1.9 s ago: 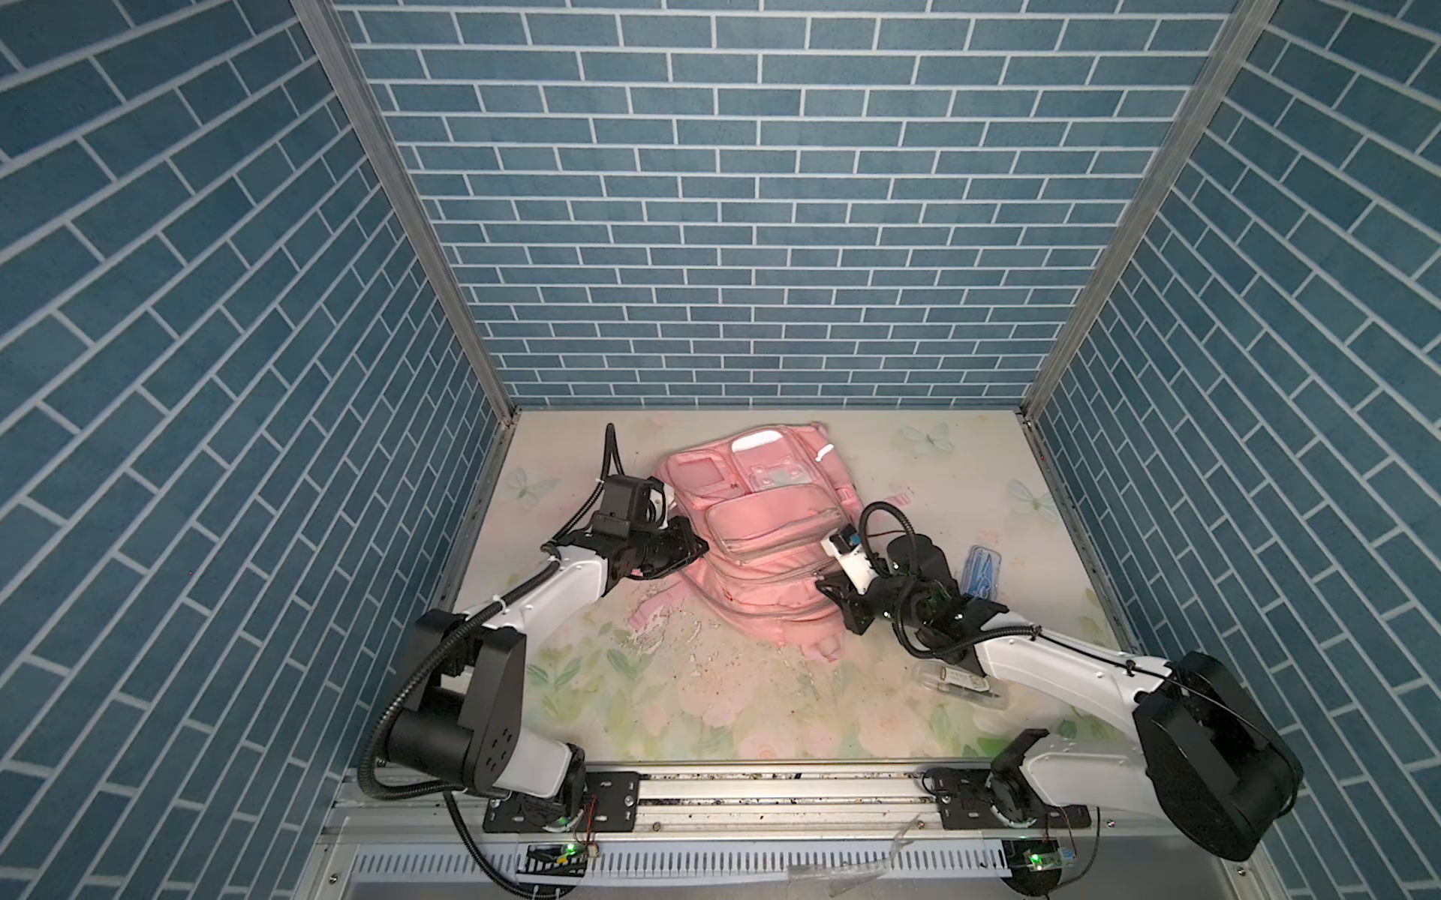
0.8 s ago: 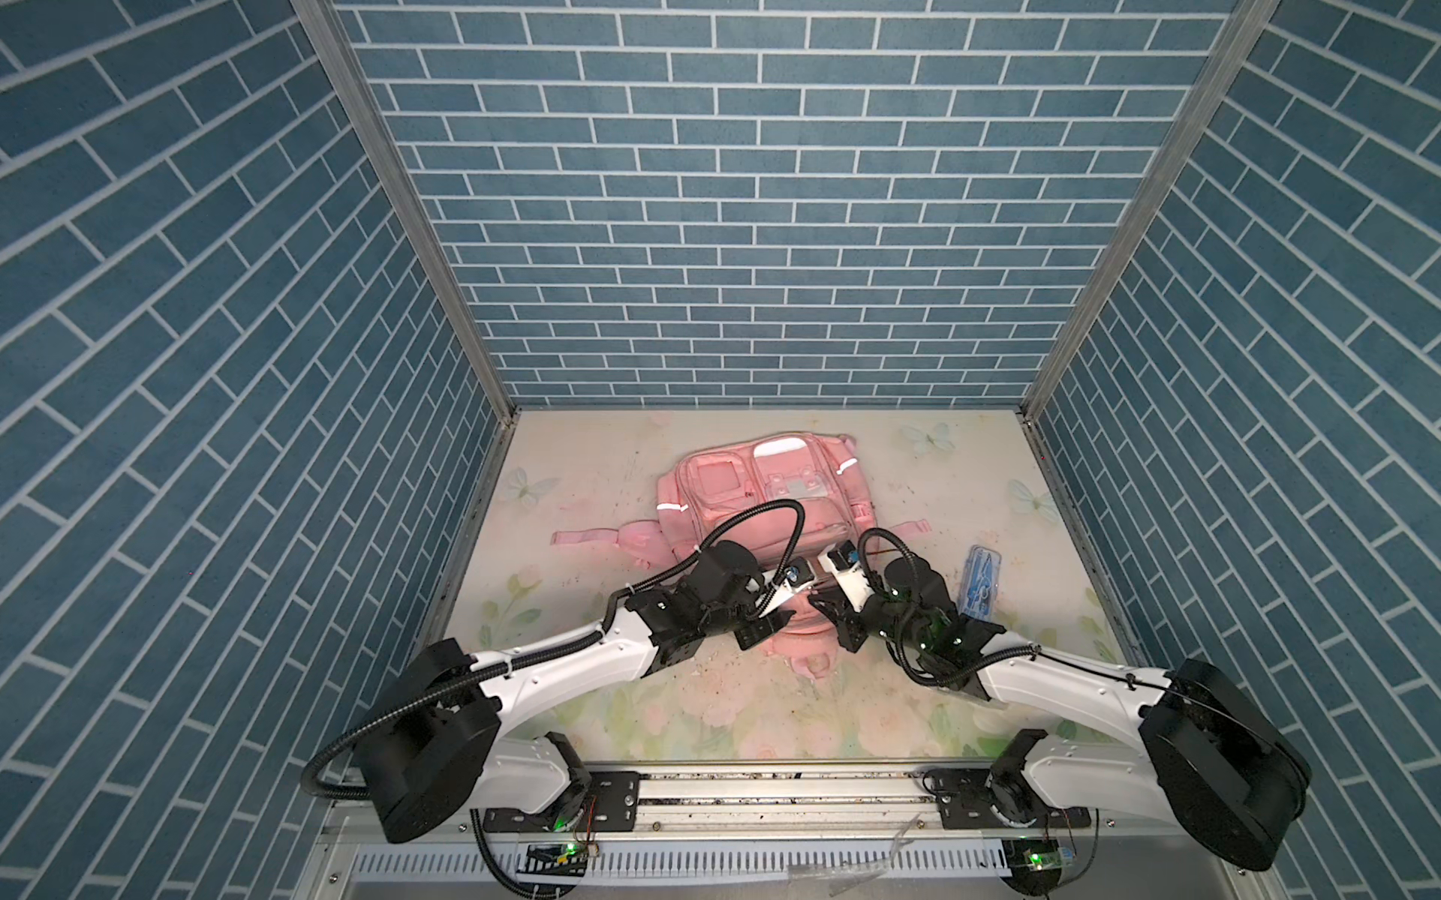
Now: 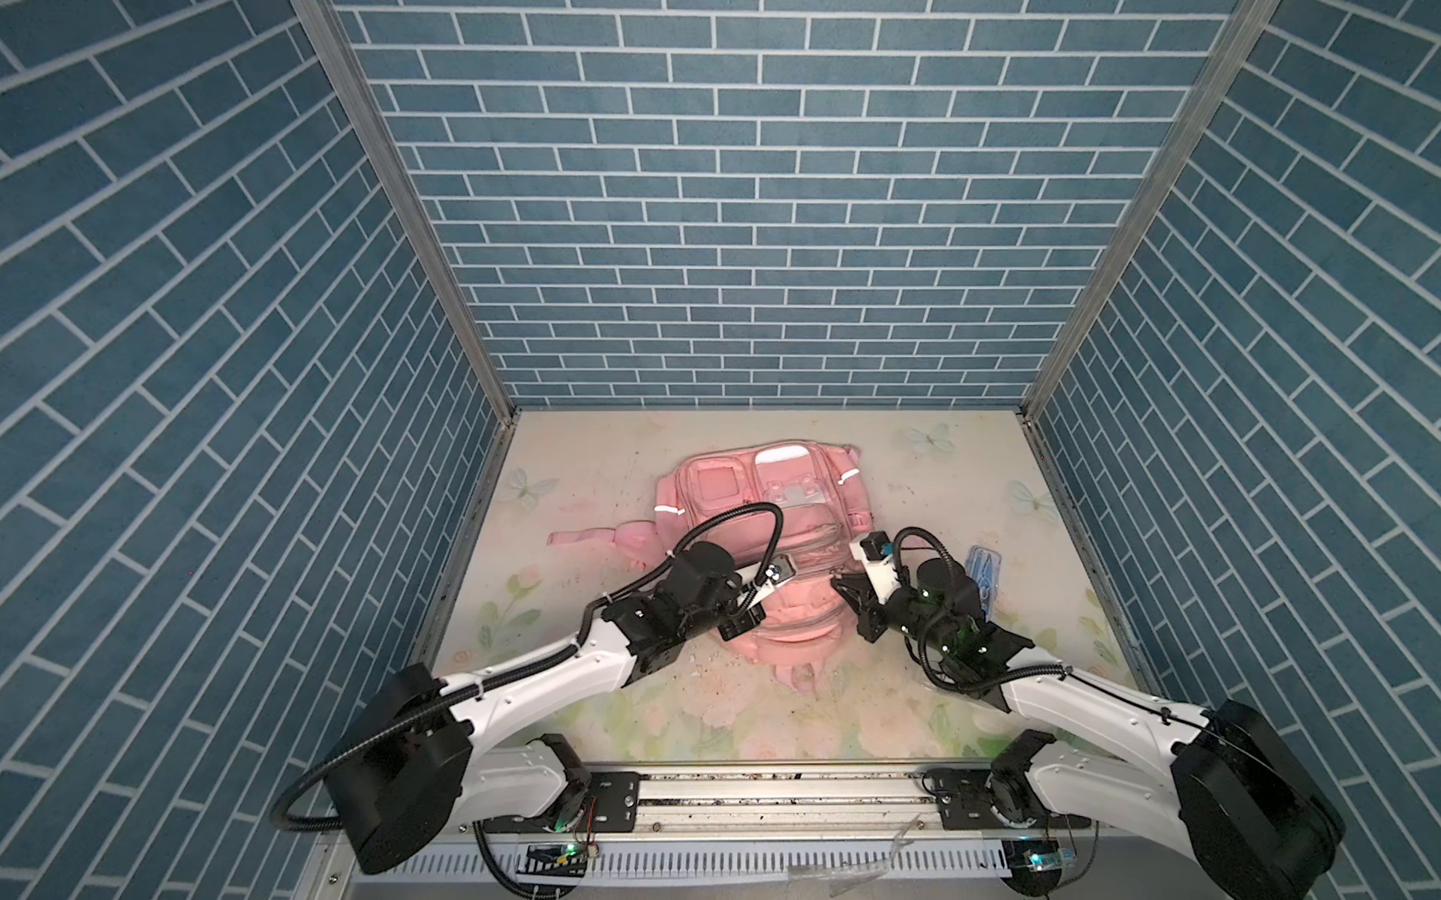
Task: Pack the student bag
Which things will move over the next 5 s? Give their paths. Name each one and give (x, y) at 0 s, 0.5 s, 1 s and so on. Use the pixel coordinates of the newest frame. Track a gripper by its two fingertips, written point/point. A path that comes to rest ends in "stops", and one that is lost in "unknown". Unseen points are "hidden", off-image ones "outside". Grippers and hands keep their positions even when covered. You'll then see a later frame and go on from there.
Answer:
pink backpack: (768, 549) (758, 549) (755, 549) (753, 552) (745, 570) (741, 578) stops
robot's left gripper: (765, 580)/(766, 582) (708, 569)/(715, 588) (785, 586)/(794, 620) (801, 583)/(802, 585) (765, 593)/(766, 596) (757, 602)/(758, 604) (732, 563)/(748, 599) (746, 586)/(754, 624) (757, 592)/(757, 595) (745, 595)/(746, 597) (741, 591)/(742, 594)
robot's right gripper: (834, 580)/(836, 579) (829, 581)/(830, 580) (822, 590)/(823, 588) (825, 590)/(826, 589) (832, 567)/(833, 565) (833, 563)/(834, 562) (844, 554)/(857, 541) (820, 581)/(831, 563) (803, 584)/(811, 565) (785, 587)/(789, 565) (777, 590)/(778, 579)

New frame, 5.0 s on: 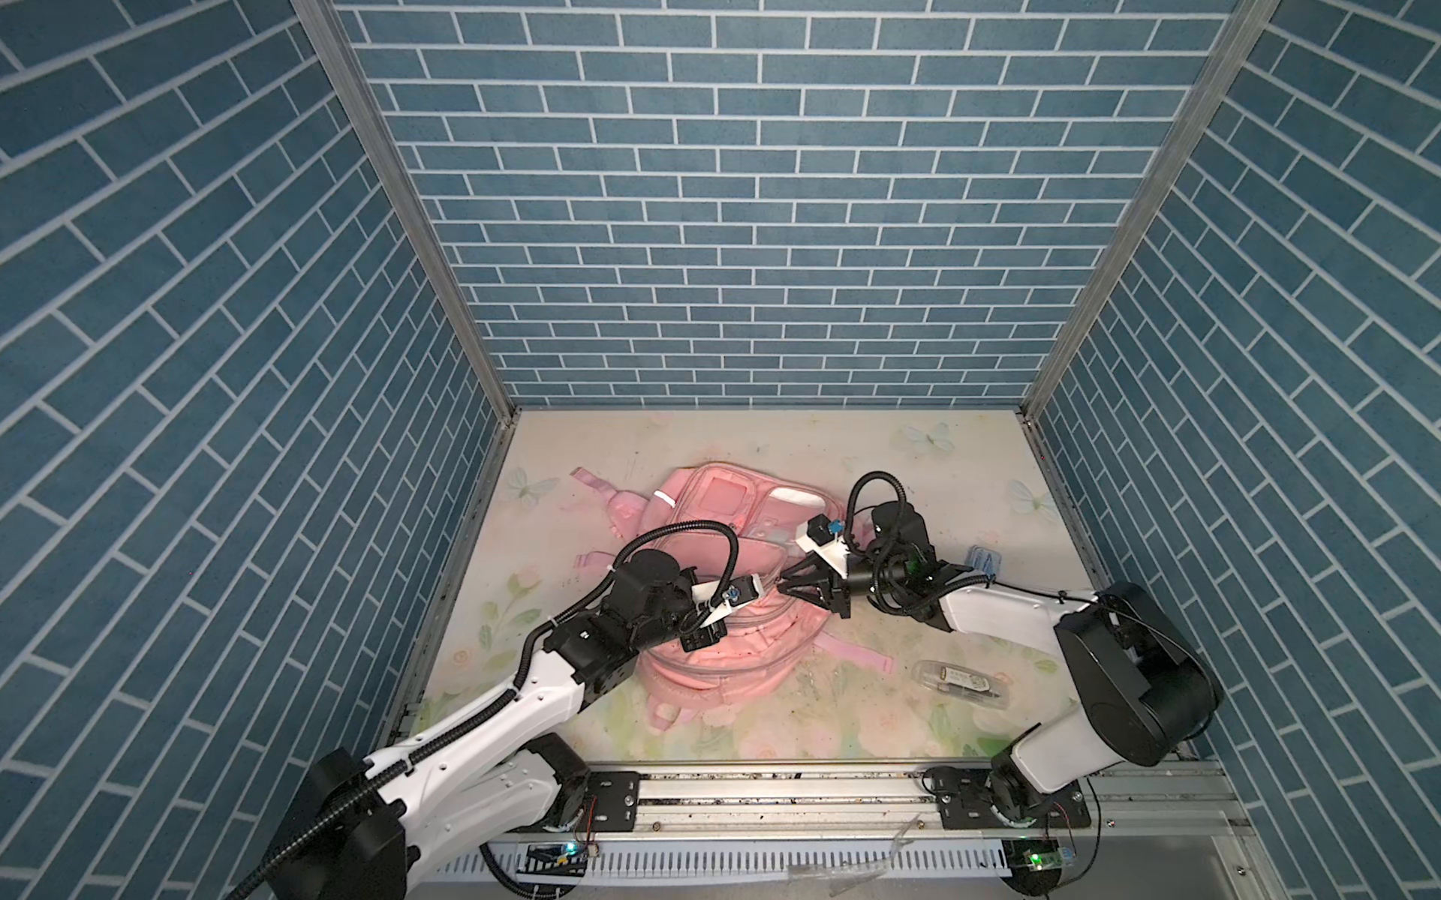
pink backpack: (732, 580) (735, 578) (748, 569) (749, 566) (751, 563) (764, 560) (770, 556) stops
robot's left gripper: (741, 591)/(741, 594) (740, 589)/(740, 591) (766, 576)/(767, 578) (715, 558)/(732, 593) (716, 583)/(717, 585) (762, 571)/(763, 573) (768, 570)/(769, 571) (758, 554)/(782, 579) (733, 582)/(742, 594) (767, 591)/(769, 593) (776, 574)/(778, 575)
robot's right gripper: (778, 590)/(779, 580) (777, 589)/(777, 586) (786, 588)/(786, 586) (803, 586)/(804, 585) (804, 574)/(806, 572) (835, 536)/(836, 535) (813, 566)/(814, 565) (827, 564)/(828, 563) (824, 564)/(826, 562) (829, 528)/(830, 527) (820, 560)/(821, 558)

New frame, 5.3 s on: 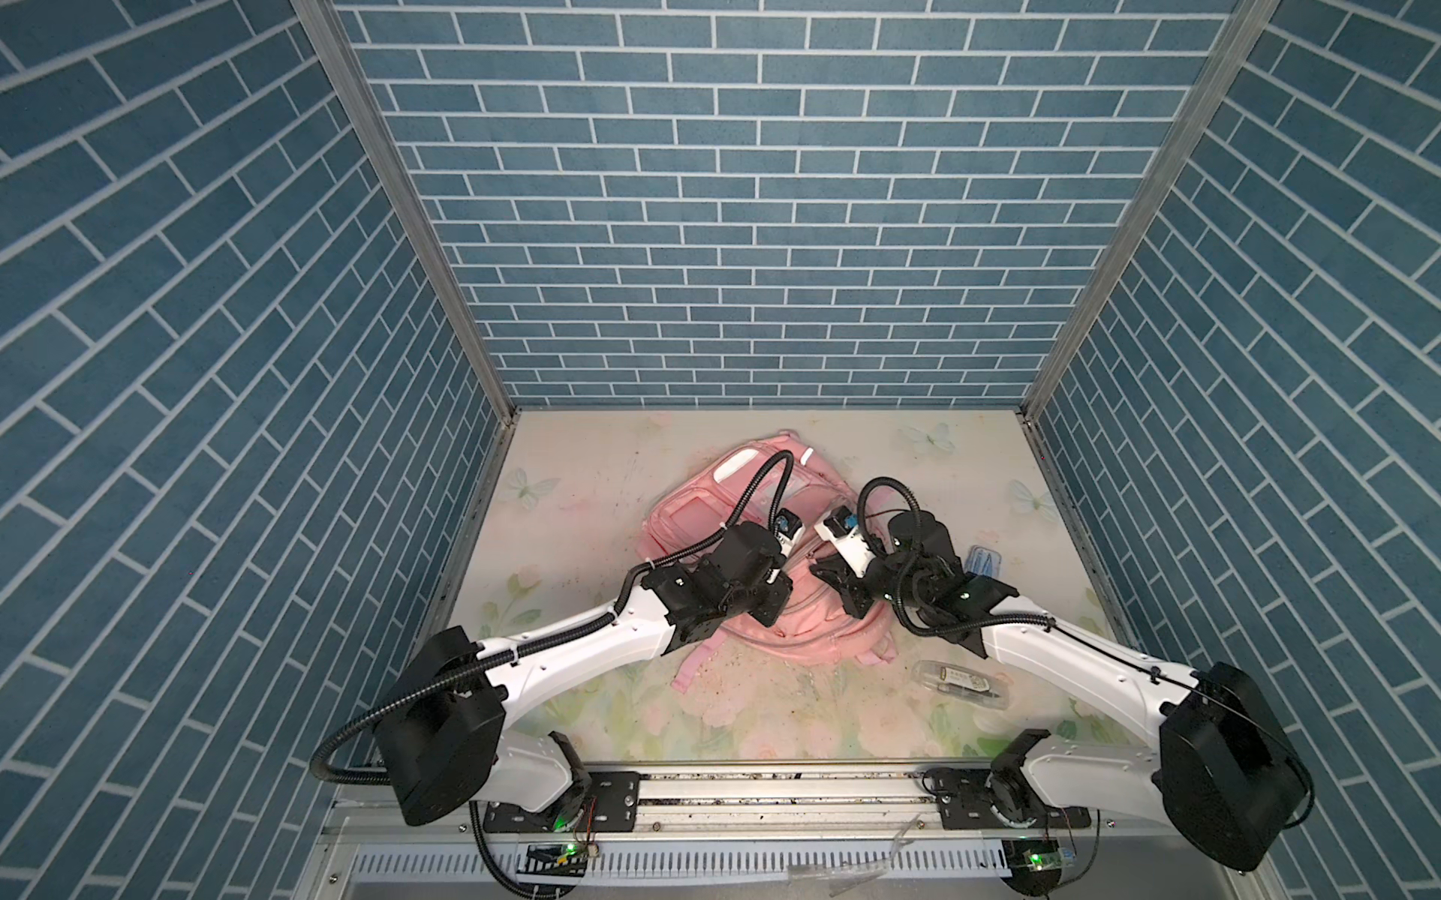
robot's left gripper: (779, 573)/(785, 578) (737, 570)/(758, 607) (746, 565)/(760, 601) (763, 580)/(765, 584) (789, 575)/(792, 578) (777, 558)/(793, 570) (781, 485)/(811, 495) (813, 509)/(842, 520) (818, 521)/(839, 529) (831, 522)/(834, 522) (823, 507)/(825, 507)
robot's right gripper: (811, 570)/(812, 568) (814, 575)/(815, 573) (813, 577)/(814, 575) (825, 545)/(827, 543) (836, 533)/(837, 531) (823, 571)/(824, 569) (824, 576)/(825, 575) (822, 582)/(824, 580) (824, 581)/(825, 579) (815, 592)/(816, 590) (784, 597)/(785, 595)

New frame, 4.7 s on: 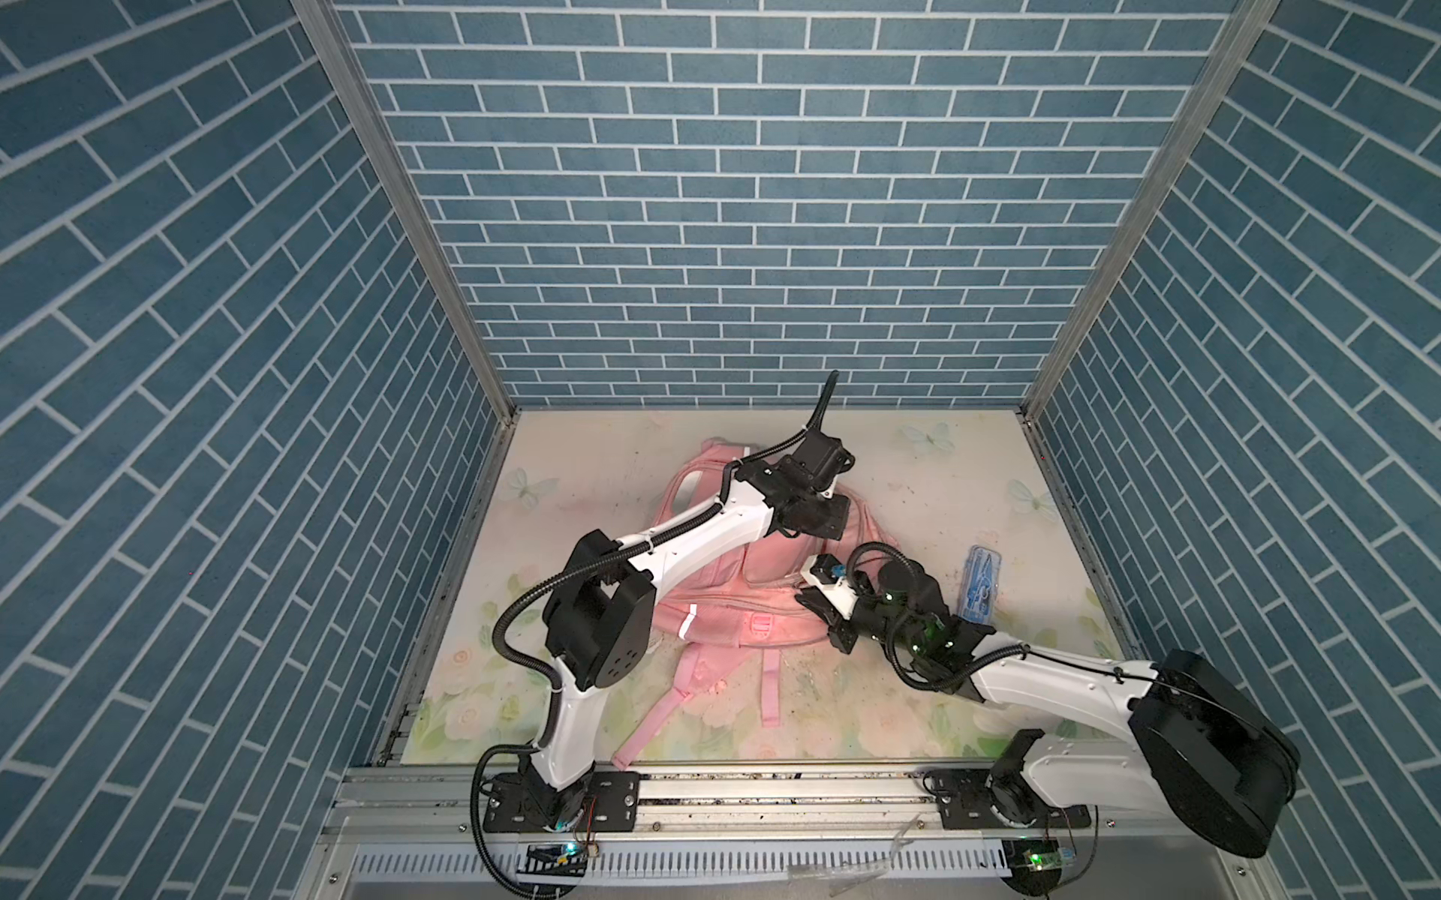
robot's left gripper: (831, 518)/(833, 519) (817, 504)/(820, 504) (803, 502)/(820, 506) (805, 511)/(830, 525) (800, 526)/(827, 542) (798, 531)/(825, 547) (791, 542)/(817, 559) (787, 538)/(814, 556) (785, 537)/(812, 555) (791, 548)/(818, 568) (797, 556)/(824, 575)
robot's right gripper: (796, 598)/(797, 596) (783, 597)/(784, 595) (797, 577)/(809, 557) (945, 520)/(981, 531) (966, 583)/(1002, 606) (958, 602)/(990, 622) (957, 596)/(990, 616) (956, 599)/(992, 619) (950, 604)/(989, 622) (954, 606)/(983, 620) (946, 615)/(975, 628)

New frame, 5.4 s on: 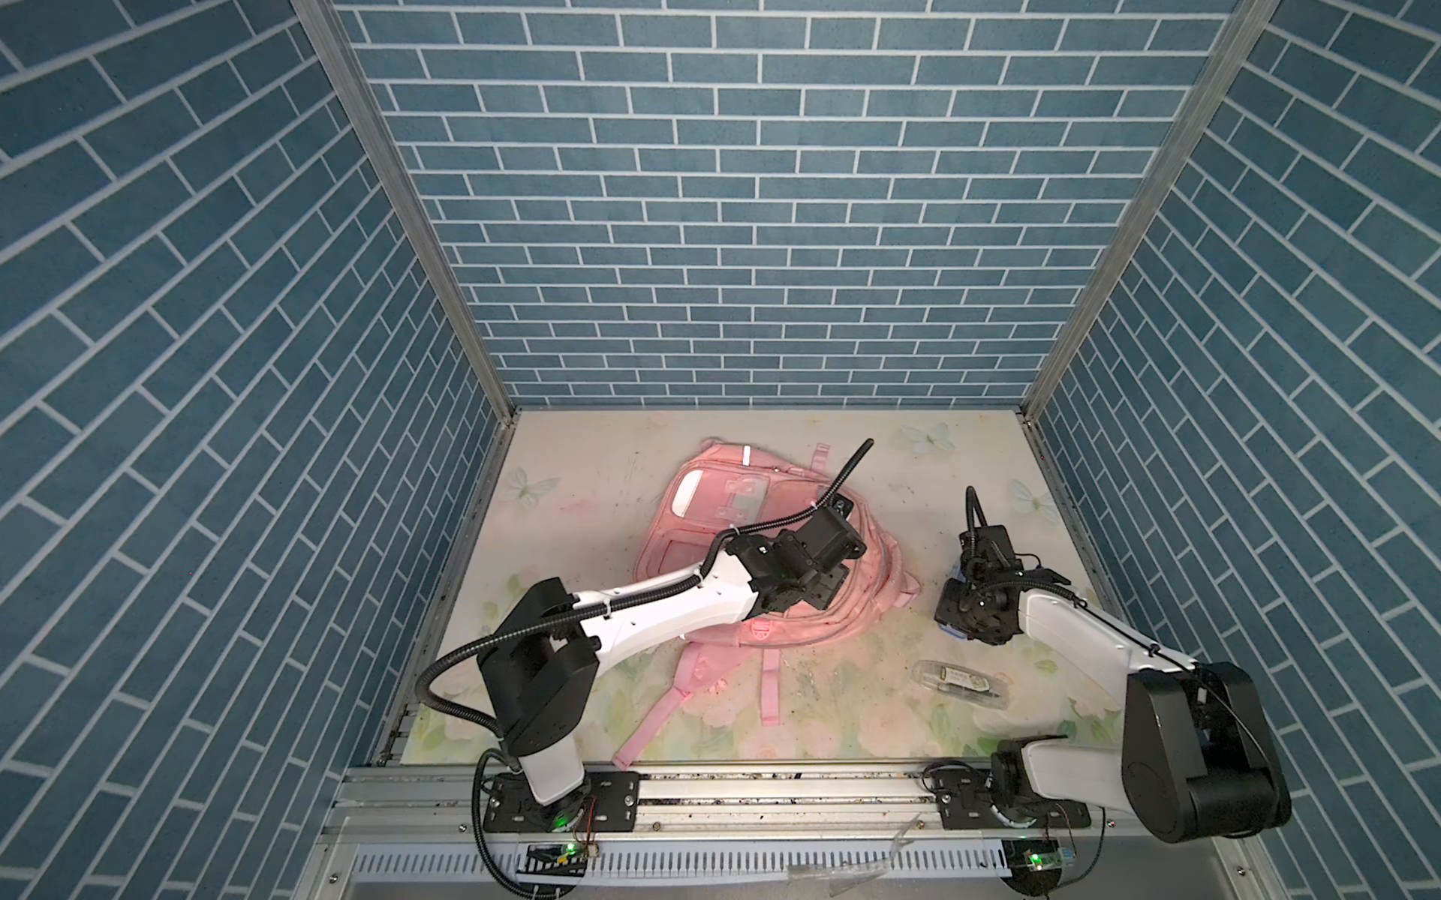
blue pencil case: (961, 596) (952, 583) (916, 529) (822, 517) (806, 508) (797, 520) hidden hidden hidden hidden hidden
clear plastic stationery case: (961, 682) (961, 682) (961, 682) (961, 682) (961, 682) (961, 682) (961, 682) (961, 682) (962, 681) (964, 659) (964, 609)
robot's left gripper: (797, 551)/(831, 574) (808, 553)/(834, 568) (795, 538)/(798, 539) (790, 538)/(792, 538) (780, 534)/(782, 534) (779, 535)/(781, 536) (784, 548)/(797, 554) (768, 518)/(800, 536) stops
robot's right gripper: (941, 613)/(969, 625) (934, 604)/(962, 616) (895, 556)/(920, 568) (806, 540)/(827, 552) (776, 537)/(803, 554) (804, 528)/(832, 534) (884, 630)/(905, 597) (943, 701)/(960, 663) (945, 702)/(959, 668) (932, 657)/(945, 637) (937, 587)/(974, 576)

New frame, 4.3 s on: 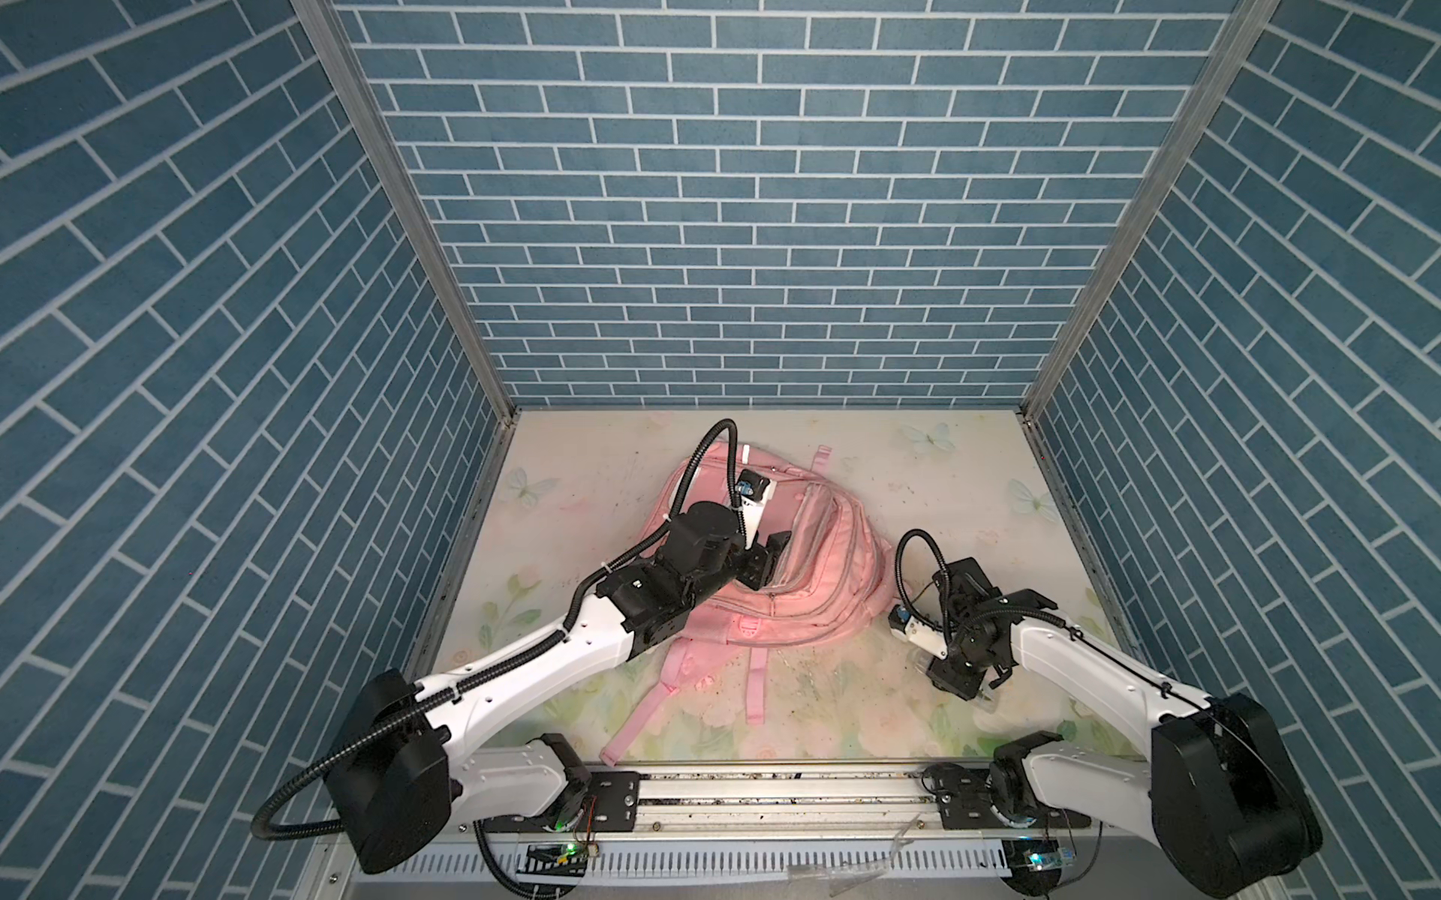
clear plastic stationery case: (964, 679) (964, 629) (964, 597) (955, 578) (924, 558) (835, 540) (793, 535) hidden hidden hidden hidden
robot's left gripper: (756, 516)/(788, 534) (757, 518)/(789, 537) (763, 512)/(794, 531) (782, 531)/(815, 554) (794, 532)/(809, 540) (786, 523)/(789, 524) (776, 521)/(778, 521) (777, 522)/(780, 522) (790, 521)/(822, 534) (726, 526)/(758, 552) (733, 569)/(749, 605)
robot's right gripper: (939, 686)/(950, 662) (936, 599)/(958, 587) (945, 591)/(978, 588) (942, 576)/(964, 575) (919, 543)/(940, 549) (832, 515)/(846, 526) (790, 519)/(804, 533) (802, 516)/(821, 529) (854, 538)/(877, 549) (827, 580)/(837, 585) (843, 560)/(844, 561)

